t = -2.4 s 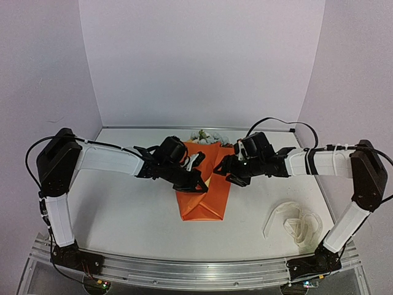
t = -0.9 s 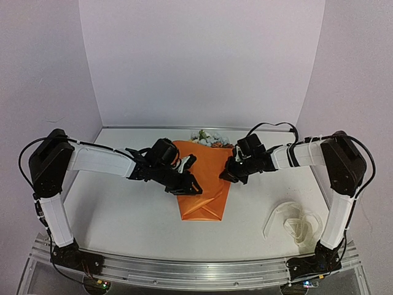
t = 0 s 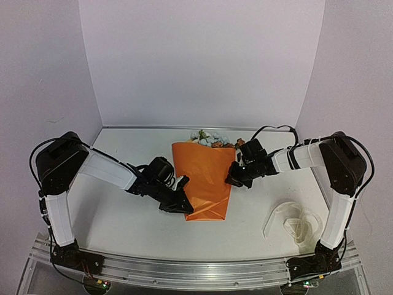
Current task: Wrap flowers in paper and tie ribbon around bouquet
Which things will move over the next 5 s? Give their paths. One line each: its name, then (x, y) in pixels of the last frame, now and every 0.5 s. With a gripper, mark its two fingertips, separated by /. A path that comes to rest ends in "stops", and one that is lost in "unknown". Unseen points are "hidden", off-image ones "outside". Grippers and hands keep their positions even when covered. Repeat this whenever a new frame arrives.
left gripper: (194, 210)/(192, 213) (194, 217)/(191, 219) (193, 218)/(190, 221) (197, 212)/(195, 214) (200, 208)/(198, 210) (200, 209)/(198, 211) (200, 209)/(198, 212) (195, 206)/(193, 209) (190, 201)/(188, 204) (188, 192)/(186, 195) (184, 178)/(182, 181)
right gripper: (225, 181)/(228, 183) (225, 182)/(228, 184) (226, 183)/(229, 186) (227, 181)/(231, 184) (227, 183)/(230, 185) (223, 192)/(226, 194) (220, 200)/(222, 203) stops

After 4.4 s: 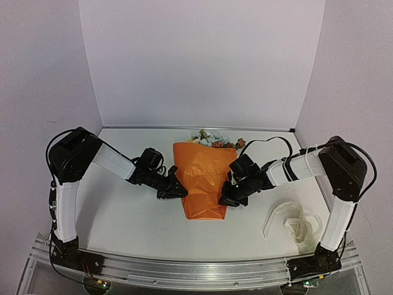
left gripper: (189, 194)/(186, 197) (185, 180)/(182, 183) (181, 167)/(179, 170) (174, 151)/(172, 154) (171, 144)/(169, 148) (177, 152)/(174, 157) (178, 161)/(174, 165) (179, 169)/(174, 173) (182, 176)/(177, 181) (192, 182)/(187, 186) (204, 183)/(198, 186)
right gripper: (218, 202)/(220, 205) (218, 202)/(220, 205) (218, 202)/(220, 205) (218, 202)/(220, 205) (216, 200)/(221, 203) (218, 188)/(229, 194) (236, 195)/(245, 200) (257, 205)/(264, 208) (272, 214)/(277, 216) (270, 215)/(274, 217) (257, 198)/(260, 201)

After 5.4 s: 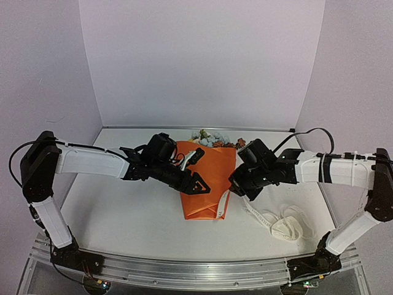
cream printed ribbon: (281, 222) (272, 222) (267, 222) (263, 221) (259, 221) (256, 221) (250, 225) (243, 225) (237, 222) (220, 225) (205, 225)
left gripper: (210, 191)/(206, 193) (208, 195)/(205, 198) (203, 196)/(201, 199) (193, 192)/(191, 195) (186, 192)/(184, 195) (179, 193)/(176, 196) (172, 188)/(170, 191) (155, 180)/(154, 185) (132, 171)/(132, 177) (108, 159)/(108, 165) (86, 165)/(84, 167)
right gripper: (230, 189)/(232, 191) (211, 188)/(214, 191) (207, 188)/(212, 192) (219, 182)/(231, 191) (238, 193)/(248, 199) (261, 211)/(265, 210) (260, 209)/(264, 209) (263, 206)/(267, 207) (269, 202)/(273, 202) (290, 189)/(294, 190) (313, 181)/(317, 182)

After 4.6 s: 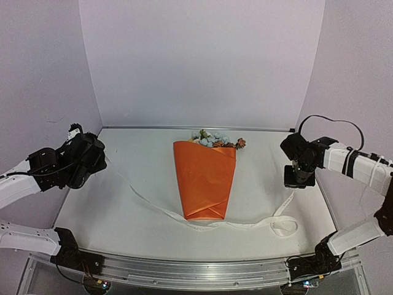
cream printed ribbon: (217, 225) (204, 225) (199, 224) (198, 221) stops
left gripper: (104, 158)/(105, 163) (83, 166)/(81, 168) (71, 184)/(69, 186) (75, 184)/(72, 187) (103, 188)/(97, 193) (131, 192)/(121, 198) (153, 198)/(141, 205) (152, 205)/(140, 212) stops
right gripper: (293, 187)/(297, 188) (316, 180)/(320, 181) (330, 178)/(334, 179) (333, 175)/(337, 175) (304, 186)/(314, 186) (276, 197)/(290, 198) (257, 208)/(274, 209) (269, 212)/(283, 214) (272, 210)/(285, 214) (272, 210)/(284, 217) (270, 207)/(282, 216)

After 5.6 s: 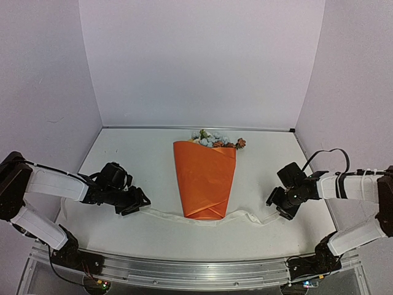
bouquet in orange paper: (206, 173) (206, 173) (206, 173) (206, 173) (206, 173) (206, 173) (205, 172) (205, 172) (204, 174) (203, 179) (200, 188)
left gripper: (150, 203)/(139, 210) (146, 203)/(135, 210) (147, 195)/(133, 203) (149, 184)/(132, 194) (170, 173)/(157, 181) (180, 174)/(171, 181) (184, 175)/(177, 179) (186, 174)/(182, 177) (185, 177)/(181, 179) (183, 181)/(179, 182) (179, 190)/(175, 192)
right gripper: (267, 204)/(280, 215) (272, 203)/(284, 215) (272, 198)/(287, 211) (269, 191)/(288, 205) (236, 178)/(255, 191) (222, 176)/(236, 187) (221, 178)/(231, 185) (223, 181)/(229, 183) (223, 183)/(228, 184) (222, 188)/(228, 189) (220, 200)/(226, 201)

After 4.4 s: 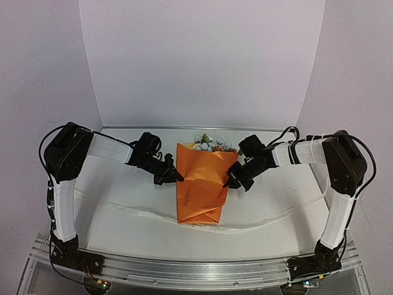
bouquet in orange paper: (204, 178) (200, 187) (201, 192) stops
left gripper: (184, 179)/(180, 181) (179, 189)/(175, 190) (172, 185)/(164, 191) (146, 178)/(134, 191) (110, 187)/(96, 203) (105, 193)/(92, 206) (103, 193)/(96, 201) (104, 192)/(98, 197) (105, 187)/(100, 192) (106, 183)/(102, 187) (107, 182)/(103, 186)
right gripper: (223, 187)/(228, 187) (220, 198)/(226, 199) (223, 198)/(235, 204) (238, 193)/(256, 204) (262, 199)/(280, 207) (274, 205)/(290, 214) (276, 210)/(290, 221) (276, 213)/(288, 223) (277, 209)/(285, 216) (277, 205)/(282, 210) (275, 200)/(279, 205)

